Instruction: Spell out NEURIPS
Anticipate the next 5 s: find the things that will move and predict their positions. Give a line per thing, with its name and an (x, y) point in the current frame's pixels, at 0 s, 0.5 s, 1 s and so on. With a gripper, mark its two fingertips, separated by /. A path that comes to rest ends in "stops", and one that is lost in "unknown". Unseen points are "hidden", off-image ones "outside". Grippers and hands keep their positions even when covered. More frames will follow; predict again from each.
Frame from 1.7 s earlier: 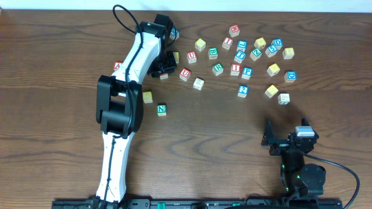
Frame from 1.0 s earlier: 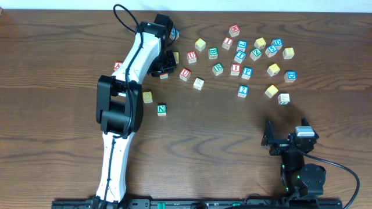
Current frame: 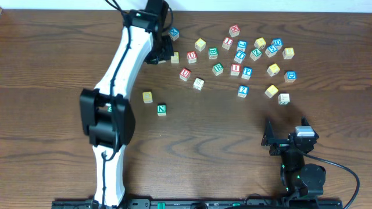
robot's left gripper: (157, 58)/(164, 57) (161, 59)/(168, 59) (168, 63)/(175, 64) (170, 74)/(177, 75) (171, 94)/(178, 95) (175, 106)/(182, 106) (174, 109)/(181, 109) (171, 114)/(178, 114) stops

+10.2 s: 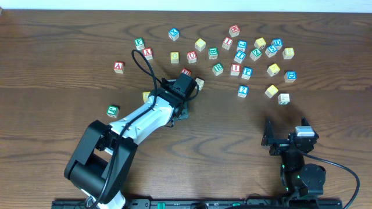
robot's left gripper: (169, 112)/(176, 112) (169, 113)/(177, 112) (169, 113)/(178, 113) (168, 113)/(178, 113) (168, 114)/(178, 113) (167, 107)/(179, 106) (166, 102)/(181, 104) (153, 75)/(170, 78) (162, 70)/(178, 76) (163, 67)/(179, 74) (168, 71)/(182, 78)

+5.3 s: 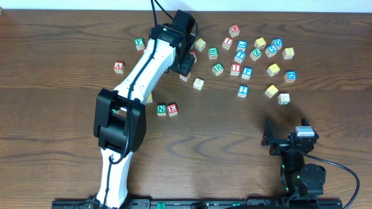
robot's left gripper: (170, 62)/(185, 69) (178, 66)/(192, 75) (181, 67)/(195, 76) (180, 63)/(193, 71) (177, 65)/(191, 73) (177, 69)/(190, 77) (178, 68)/(190, 75) (181, 69)/(193, 76) (181, 70)/(192, 76) stops

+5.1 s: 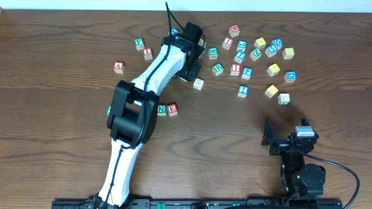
robot's left gripper: (183, 71)/(190, 76) (183, 71)/(190, 76) (183, 71)/(190, 76) (183, 72)/(189, 76) (183, 72)/(189, 76) (183, 72)/(189, 76) (183, 67)/(188, 70) (173, 51)/(180, 53) (177, 66)/(184, 67) (193, 92)/(200, 93) (190, 98)/(197, 99)

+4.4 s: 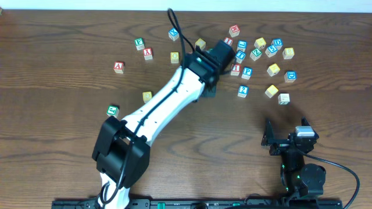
robot's left gripper: (192, 87)/(199, 88) (189, 101)/(196, 101) (186, 107)/(193, 107) (185, 105)/(192, 104) (181, 106)/(188, 105) (182, 105)/(189, 104) (182, 107)/(188, 106) (179, 108)/(186, 108) stops

